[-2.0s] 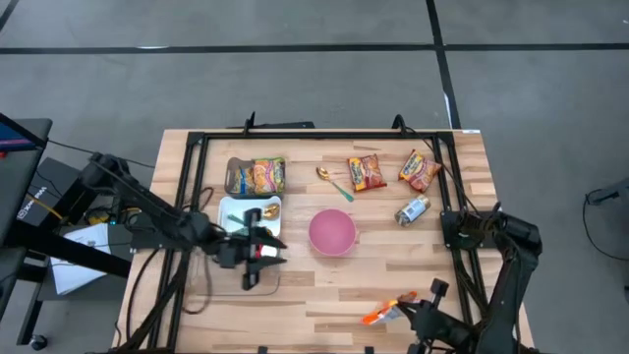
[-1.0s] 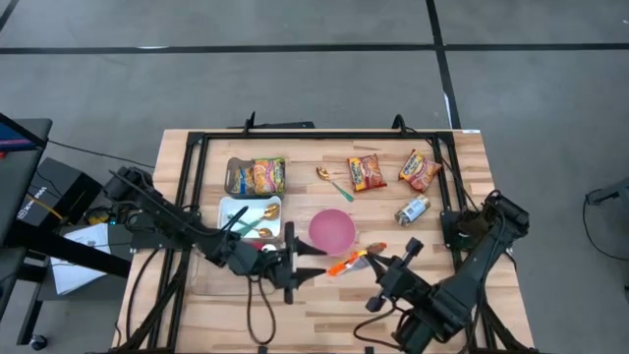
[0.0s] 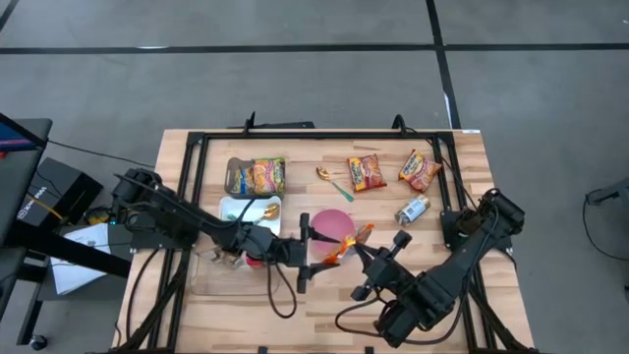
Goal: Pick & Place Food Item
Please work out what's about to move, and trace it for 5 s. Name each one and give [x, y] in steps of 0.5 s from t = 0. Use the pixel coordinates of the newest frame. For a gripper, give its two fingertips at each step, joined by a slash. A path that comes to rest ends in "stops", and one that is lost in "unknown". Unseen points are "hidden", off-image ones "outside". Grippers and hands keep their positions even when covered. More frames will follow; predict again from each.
orange Cheetos bag: [349, 246] [351, 246] [341, 231] [291, 196] [253, 175] [244, 171] stops
robot's left gripper: [341, 241]/[341, 262] [343, 243]/[343, 249] [336, 228]/[336, 228] [283, 186]/[283, 186] [246, 166]/[246, 166] [243, 162]/[243, 162] [239, 181]/[239, 181] [238, 185]/[238, 191] [245, 168]/[248, 175] [250, 177]/[251, 178] [246, 165]/[246, 165]
robot's right gripper: [353, 241]/[353, 241] [353, 243]/[353, 243] [356, 255]/[361, 248] [368, 268]/[379, 250] stops

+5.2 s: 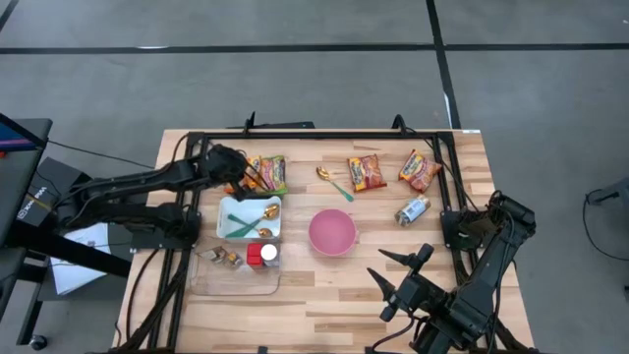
robot's left gripper: [245, 168]/[245, 168] [242, 172]/[242, 172] [258, 184]/[258, 187] [276, 256]/[272, 264] [309, 219]/[314, 239] [298, 205]/[305, 226] [297, 170]/[306, 189] [297, 166]/[306, 184] [295, 166]/[304, 184] stops
robot's right gripper: [368, 267]/[378, 250] [368, 267]/[378, 250] [369, 266]/[379, 249] [371, 267]/[381, 250] [370, 265]/[380, 248] [365, 237]/[376, 223] [378, 235]/[387, 220] [386, 266]/[384, 249] [415, 262]/[412, 247] [410, 233]/[405, 212] [422, 222]/[414, 200]

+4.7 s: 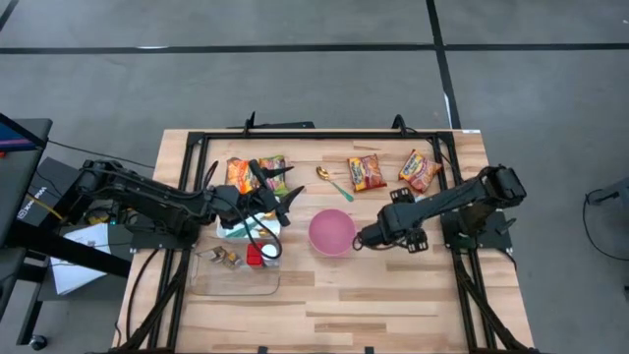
glass jar with blue label: [413, 210] [411, 209] hidden [411, 208] hidden hidden hidden hidden hidden [348, 237] [335, 239]
pink bowl: [332, 232] [332, 232] [332, 232] [341, 233] [339, 237] [338, 241] stops
robot's left gripper: [294, 167]/[303, 185] [292, 166]/[301, 184] [292, 166]/[301, 185] [292, 168]/[301, 186] [292, 168]/[301, 186] [292, 169]/[301, 187] [292, 169]/[301, 188] [292, 169]/[301, 187] [305, 186]/[308, 207] [299, 229]/[294, 253] [309, 227]/[307, 259]
robot's right gripper: [415, 227]/[408, 205] [418, 223]/[410, 202] [410, 221]/[400, 202] [414, 226]/[403, 208] [411, 224]/[401, 205] [412, 218]/[406, 204] [394, 219]/[392, 203] [377, 234]/[380, 217] [370, 232]/[377, 211] [349, 255]/[351, 230] [335, 266]/[333, 240]

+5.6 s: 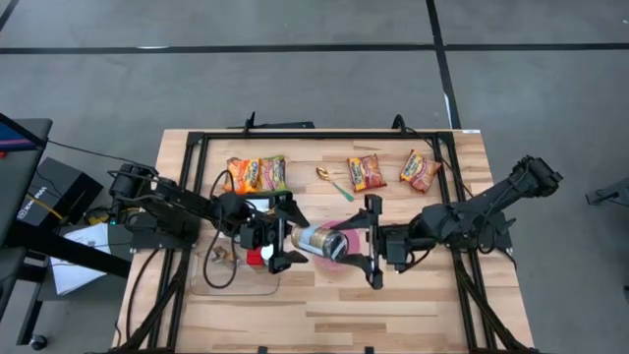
glass jar with blue label: [319, 242] [322, 245] [319, 245] [318, 243] [323, 236] [313, 221] [291, 212] hidden hidden hidden hidden
robot's left gripper: [308, 228]/[307, 262] [314, 227]/[312, 259] [313, 227]/[311, 258] [313, 229]/[311, 255] [323, 231]/[320, 255] [306, 208]/[305, 230] [273, 202]/[273, 223] [232, 241]/[234, 261] [215, 265]/[221, 284] stops
robot's right gripper: [333, 259]/[332, 233] [336, 264]/[334, 237] [333, 259]/[332, 233] [328, 257]/[327, 232] [348, 260]/[348, 222] [360, 255]/[362, 220] [361, 252]/[364, 219] stops

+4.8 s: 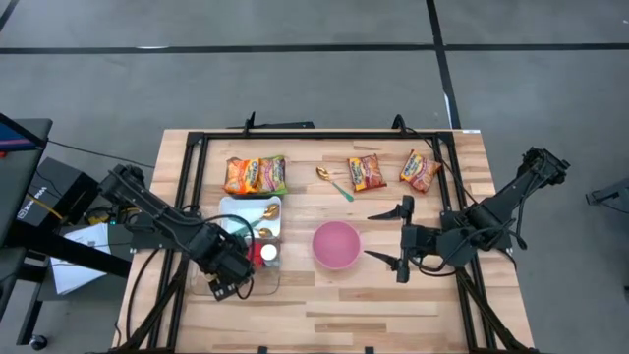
robot's left gripper: [212, 263]/[219, 281] [213, 266]/[220, 284] [216, 271]/[222, 289] [217, 272]/[223, 289] [217, 270]/[223, 291] [220, 265]/[226, 285] [285, 258]/[279, 282] [319, 268]/[310, 291] [320, 223]/[322, 245] [268, 188]/[277, 209] [256, 167]/[266, 188]
robot's right gripper: [365, 250]/[368, 219] [363, 252]/[366, 221] [362, 253]/[365, 223] [362, 253]/[365, 222] [362, 253]/[365, 222] [362, 253]/[365, 222] [364, 252]/[367, 222] [375, 245]/[380, 217] [369, 217]/[382, 194] [346, 201]/[359, 182] [339, 187]/[352, 172]

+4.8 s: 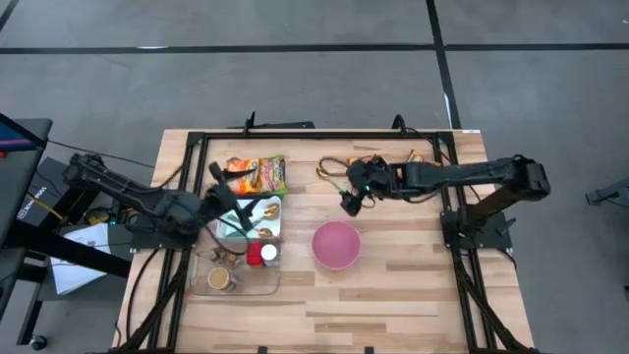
gold spoon with green handle: [334, 184] [334, 184] [334, 184] [334, 184] [333, 187] [331, 192] [330, 197] [338, 202] [333, 203] [330, 203] [327, 203]
robot's left gripper: [257, 170]/[268, 190] [260, 177]/[266, 201] [262, 183]/[267, 208] [263, 183]/[267, 208] [263, 183]/[267, 208] [263, 184]/[267, 209] [271, 192]/[273, 217] [293, 207]/[293, 232] [310, 196]/[316, 219] [310, 185]/[317, 202] [311, 186]/[316, 197]
robot's right gripper: [340, 193]/[353, 175] [338, 183]/[350, 170] [326, 189]/[336, 176] [329, 189]/[338, 178] [332, 185]/[333, 184] [334, 181]/[334, 181] [329, 190]/[329, 190] [338, 201]/[338, 201] [332, 198]/[332, 198] [327, 198]/[327, 198] [324, 200]/[324, 200]

